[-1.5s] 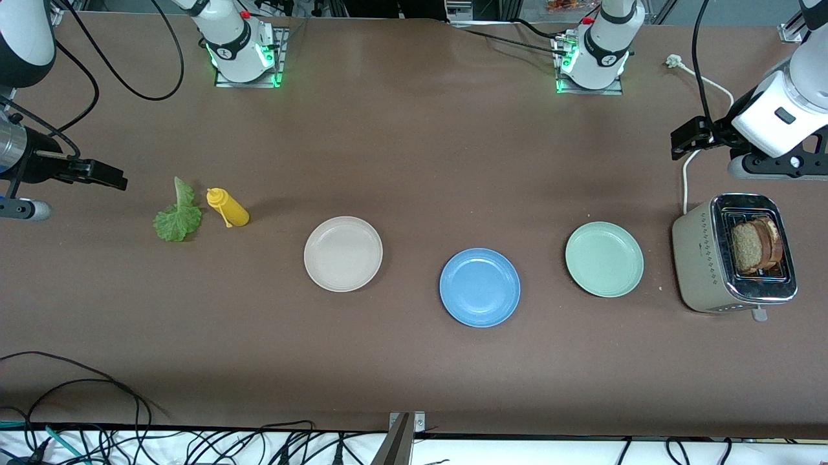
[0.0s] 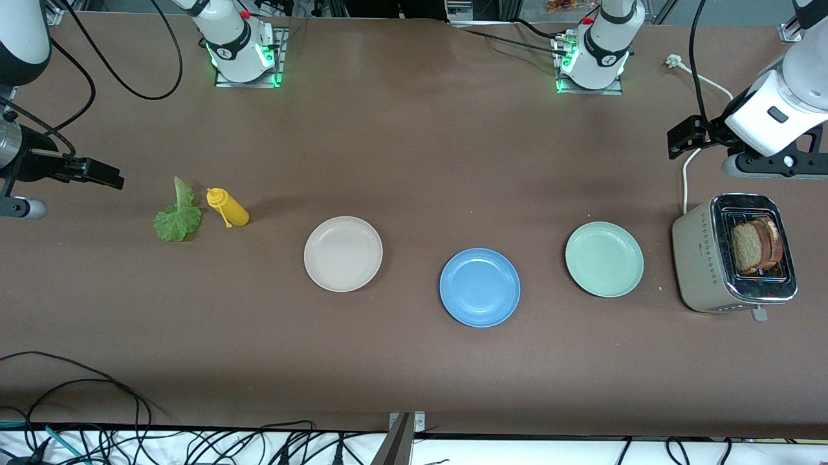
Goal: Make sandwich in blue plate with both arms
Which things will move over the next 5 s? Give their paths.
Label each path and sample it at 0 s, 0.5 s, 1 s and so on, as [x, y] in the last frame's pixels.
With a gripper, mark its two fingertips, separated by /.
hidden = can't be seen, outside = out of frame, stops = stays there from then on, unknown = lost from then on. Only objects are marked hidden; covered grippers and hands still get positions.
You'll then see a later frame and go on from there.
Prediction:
robot's left gripper: [672, 153]/[726, 155] [674, 153]/[728, 155] [674, 153]/[728, 155] [677, 154]/[731, 155] [679, 154]/[732, 155] [679, 154]/[733, 155] [679, 154]/[733, 155] [678, 154]/[732, 155] [680, 156]/[734, 156] [690, 159]/[743, 158] [695, 162]/[748, 160]
robot's right gripper: [70, 178]/[119, 184] [71, 176]/[119, 183] [69, 172]/[117, 179] [62, 170]/[110, 178] [60, 169]/[108, 177] [66, 158]/[113, 164] [63, 155]/[110, 160] stops

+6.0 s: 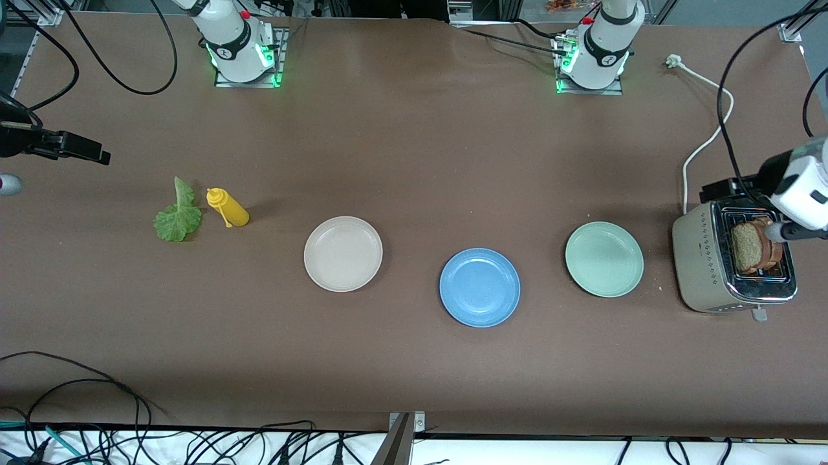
robot's left gripper: [702, 196]/[749, 191] [728, 226]/[777, 224] [736, 239]/[783, 239] [722, 251]/[764, 251] [724, 252]/[766, 253] [730, 248]/[771, 249] [735, 246]/[775, 248] [724, 247]/[764, 249] [722, 248]/[759, 248] [731, 247]/[739, 247] [732, 243]/[738, 243]

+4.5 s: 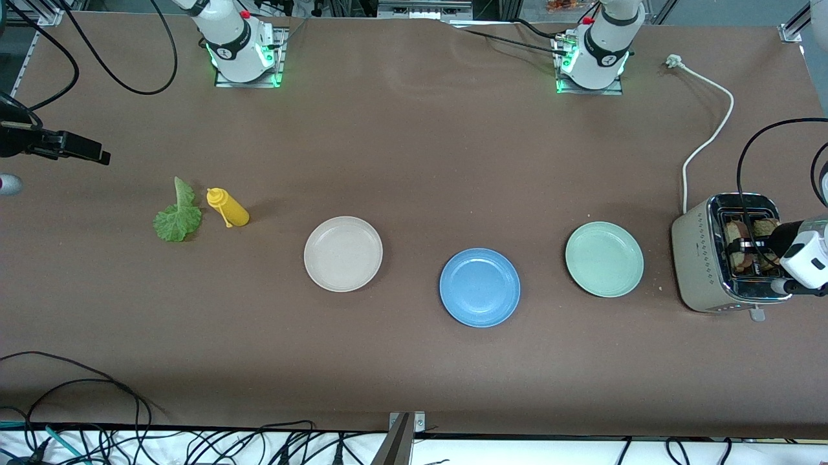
bread slice: [737, 245] [737, 242] [752, 220] [718, 218] [681, 218] [644, 218] [580, 226] [519, 235] [484, 258] [475, 271] [469, 274]
robot's left gripper: [730, 247]/[740, 247] [732, 244]/[738, 244] [761, 216]/[765, 216] [757, 201]/[761, 202] [701, 206]/[705, 206] [655, 211]/[660, 212] [587, 222]/[591, 222] [529, 231]/[531, 231] [487, 254]/[490, 254] [484, 266]/[487, 266] [473, 268]/[475, 269]

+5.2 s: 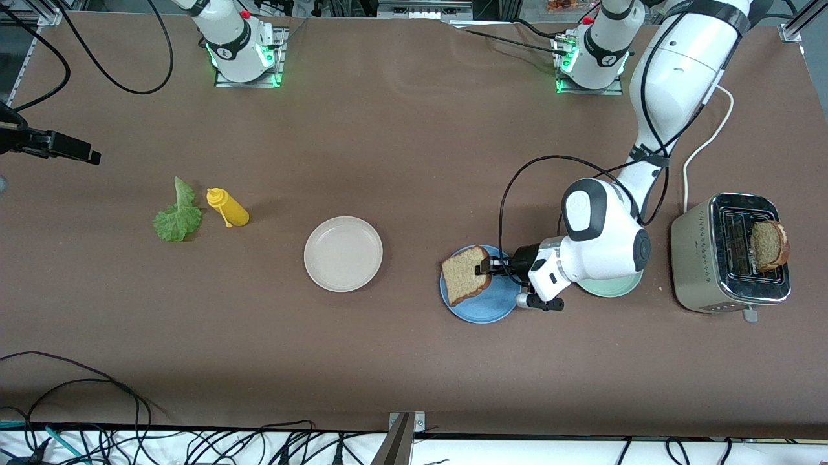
bread slice: [466, 275] [478, 282] [482, 283] stops
robot's left gripper: [475, 270]/[478, 270] [488, 277]/[492, 277] [483, 275]/[501, 279] [528, 289]/[549, 291] [577, 272]/[605, 280] [655, 230]/[699, 239] [694, 171]/[746, 179] [711, 141]/[764, 143] [696, 142]/[750, 143] [700, 137]/[754, 137] [690, 134]/[744, 136]
robot's right gripper: [50, 153]/[97, 160] [50, 153]/[97, 160] [50, 153]/[97, 160] [50, 153]/[97, 160] [51, 154]/[96, 160] [68, 159]/[114, 163] [85, 191]/[136, 191] [94, 213]/[139, 205] [125, 212]/[162, 202] [141, 215]/[173, 203] [156, 212]/[186, 200]

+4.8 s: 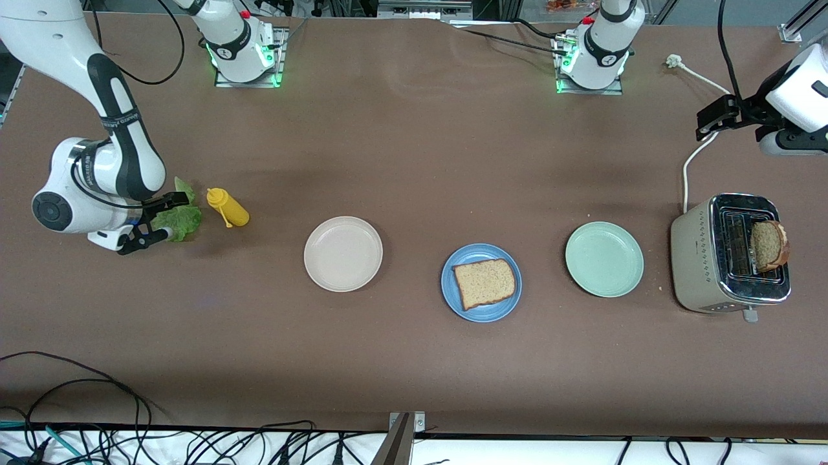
green lettuce leaf: [179, 216] [182, 213] [181, 213] [181, 213] [168, 215] [158, 220] [215, 221] [344, 234] [447, 253] [478, 263] [485, 267]
robot's left gripper: [699, 135]/[754, 136] [671, 131]/[726, 135] [691, 135]/[746, 136] stops
robot's right gripper: [153, 213]/[183, 201] [166, 208]/[183, 201] [173, 203]/[179, 201] [176, 198]/[177, 198] [157, 199]/[158, 199] [141, 206]/[143, 206] [199, 197]/[200, 196] [330, 223]/[332, 221] [431, 242]/[432, 241] [466, 256]/[466, 255] [469, 264]/[470, 263]

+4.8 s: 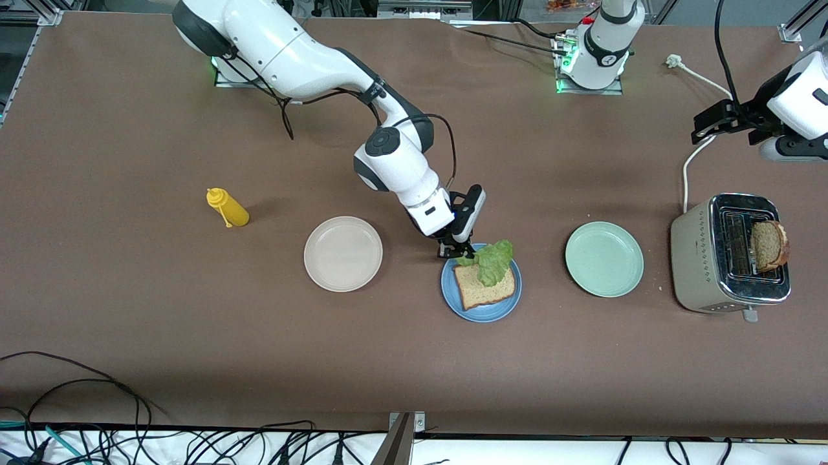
green lettuce leaf: [489, 261] [481, 274] [485, 273] [484, 283] [484, 291] stops
robot's right gripper: [471, 257]/[472, 256] [464, 272]/[465, 271] [469, 271]/[469, 270] [469, 271]/[470, 269] [465, 279]/[473, 261] [463, 283]/[477, 259] [429, 273]/[454, 239] [330, 243]/[366, 212] [230, 210]/[274, 186] [165, 200]/[207, 180] [153, 205]/[190, 184]

